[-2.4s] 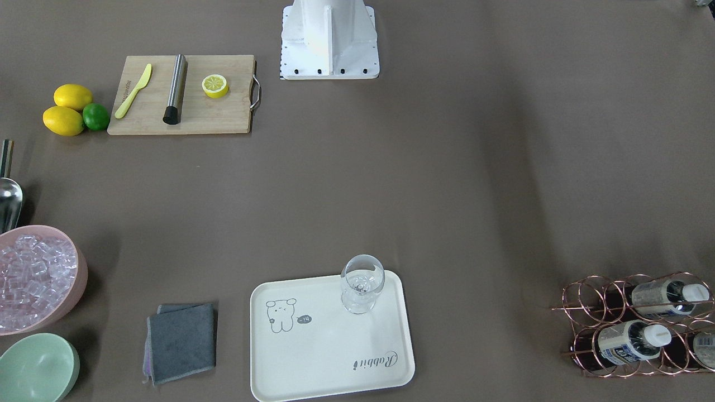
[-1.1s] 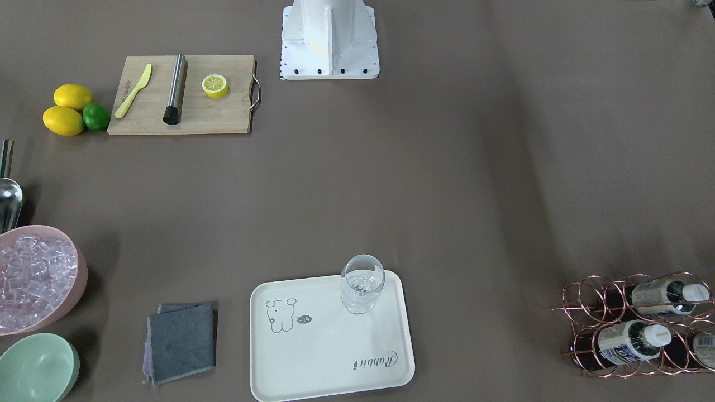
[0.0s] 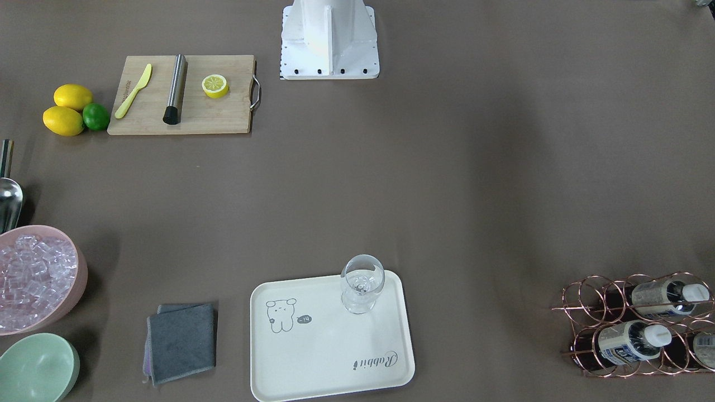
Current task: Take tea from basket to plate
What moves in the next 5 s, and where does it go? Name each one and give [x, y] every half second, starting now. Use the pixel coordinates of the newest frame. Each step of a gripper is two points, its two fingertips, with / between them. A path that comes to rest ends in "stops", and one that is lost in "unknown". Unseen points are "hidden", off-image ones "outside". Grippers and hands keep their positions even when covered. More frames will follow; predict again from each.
copper wire basket: [648, 325] [648, 325] [648, 325] [648, 325] [648, 325] [648, 325] [648, 325] [648, 325] [650, 320] [656, 307] [630, 277]
tea bottle with white cap: [620, 344] [620, 344] [620, 344] [620, 344] [620, 344] [620, 344] [620, 344] [620, 344] [625, 342] [638, 336] [611, 309]
tea bottle with white cap: [654, 298] [654, 298] [654, 298] [654, 298] [654, 298] [654, 298] [654, 298] [654, 298] [658, 293] [669, 281] [644, 250]
tea bottle with white cap: [702, 351] [702, 351] [702, 351] [702, 351] [702, 351] [702, 351] [702, 351] [702, 351] [703, 347] [707, 338] [683, 308]

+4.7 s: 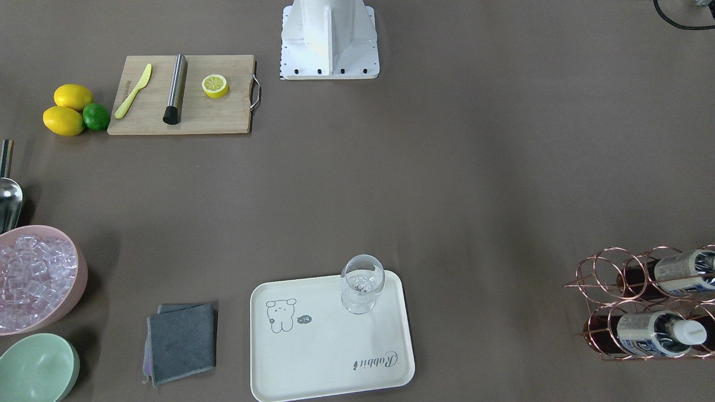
copper wire basket: [659, 301] [603, 254] [548, 207] [501, 165] [478, 138] [455, 110] [421, 109] [386, 112] [351, 115] [342, 121] [339, 126]
tea bottle with white cap: [645, 334] [580, 286] [515, 238] [462, 195] [437, 165] [411, 135] [378, 132] [344, 133] [309, 134] [300, 141] [297, 146]
tea bottle with white cap: [675, 275] [616, 227] [557, 179] [508, 138] [484, 112] [459, 86] [426, 88] [392, 94] [357, 100] [348, 107] [344, 112]
tea bottle with white cap: [708, 334] [660, 284] [613, 235] [570, 192] [540, 163] [510, 135] [473, 134] [435, 139] [397, 143] [389, 149] [385, 152]
robot's left gripper: outside outside [675, 107]/[685, 122] [571, 97]/[576, 111] [521, 69]/[524, 81] [501, 42]/[504, 54] [464, 14]/[466, 25] [405, 32]/[406, 42] [364, 48]/[363, 57] [351, 57]/[351, 67] [345, 62]/[345, 71]

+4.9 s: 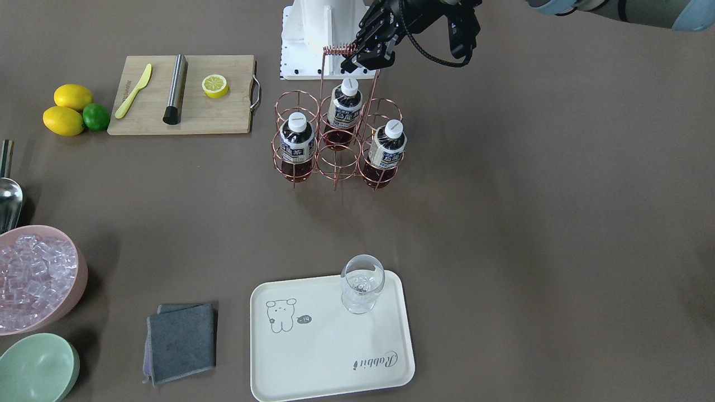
robot's left gripper: [346, 60]/[346, 69] [343, 68]/[342, 77] [337, 68]/[336, 78] stops
robot's right gripper: outside outside outside outside outside outside outside [79, 187]/[28, 187] [164, 170]/[114, 169] [244, 157]/[197, 152] [305, 166]/[257, 158]

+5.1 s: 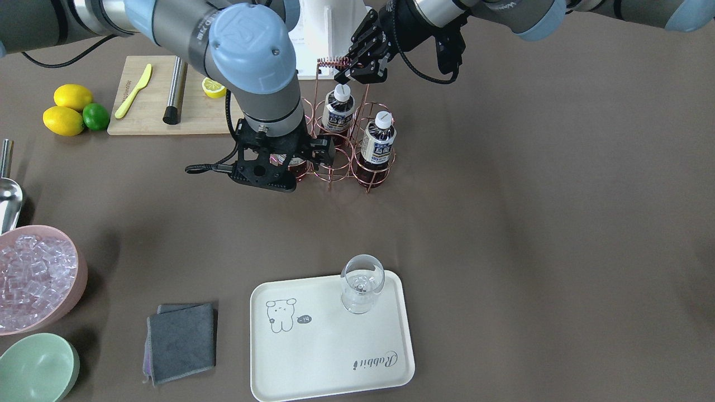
tea bottle with white cap: [290, 150] [291, 150] [292, 150] [292, 150] [292, 150] [294, 149] [298, 149] [297, 147] [292, 144] [286, 142] [279, 140]
robot's right gripper: [315, 166]/[267, 157] [318, 158]/[271, 148] [307, 136]/[260, 127] [306, 130]/[263, 122] [306, 131]/[265, 124] [305, 130]/[271, 124] [303, 129]/[278, 124] [301, 127]/[283, 124] [296, 110]/[278, 107] [297, 83]/[278, 79] [289, 74]/[267, 70]

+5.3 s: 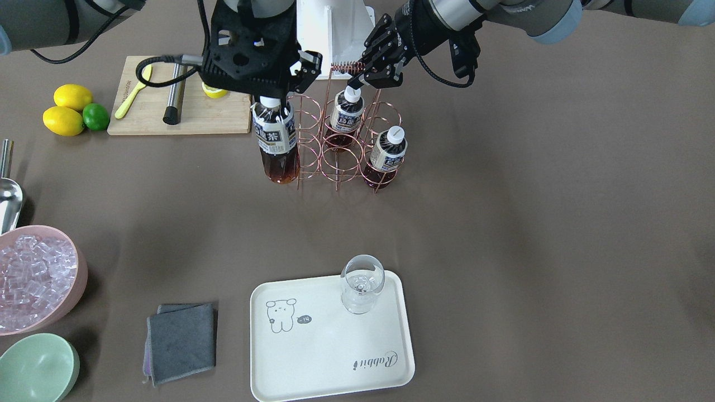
copper wire basket: [340, 135] [348, 137] [360, 138] [390, 138] [420, 137] [441, 141] [450, 154] [465, 153] [471, 150] [464, 148] [457, 146]
tea bottle with white cap: [276, 138] [274, 215] [272, 284] [274, 303] [277, 321] [280, 331] [283, 330] [286, 326] stops
tea bottle with white cap: [345, 117] [354, 120] [365, 123] [395, 120] [425, 117] [445, 120] [453, 131] [466, 129] [472, 125] [467, 124] [461, 123]
tea bottle with white cap: [385, 156] [397, 160] [411, 163] [440, 163] [469, 163] [492, 166] [504, 175] [519, 172] [525, 168] [518, 167] [511, 167]
robot's left gripper: [351, 77]/[351, 86] [361, 75]/[361, 85] [382, 62]/[382, 72] [447, 59]/[448, 70] [515, 68]/[516, 79] stops
robot's right gripper: [284, 103]/[262, 100] [277, 199]/[254, 196] [268, 261]/[246, 259] [260, 293]/[238, 291] [265, 310]/[243, 309] [274, 310]/[253, 309] [278, 308]/[257, 307] [281, 306]/[260, 305] [286, 305]/[255, 304] [302, 301]/[247, 300] [266, 285]/[206, 287]

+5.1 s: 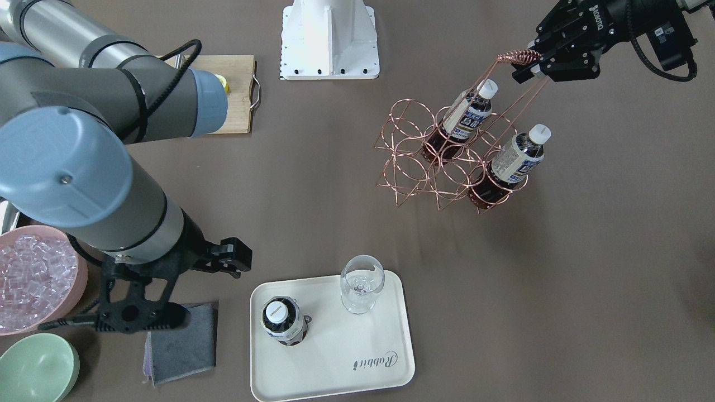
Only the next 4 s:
copper wire basket: [455, 145] [451, 151] [457, 141] [461, 137] [461, 144] [460, 151] [447, 153] [431, 155] [415, 156]
tea bottle with white cap: [459, 123] [455, 129] [460, 118] [464, 113] [463, 120] [463, 127] [450, 131] [435, 135] [420, 138]
tea bottle with white cap: [509, 166] [506, 174] [510, 164] [513, 158] [515, 164] [516, 170] [499, 173] [479, 176] [458, 179]
robot's left gripper: [515, 68]/[516, 78] [515, 68]/[516, 79] [515, 68]/[516, 78] [515, 68]/[516, 78] [515, 68]/[516, 78] [515, 68]/[516, 78] [515, 62]/[518, 83] [520, 47]/[528, 91] [520, 47]/[528, 91]
robot's right gripper: [241, 274]/[180, 276] [136, 218]/[76, 224] [2, 175]/outside outside outside outside outside outside outside

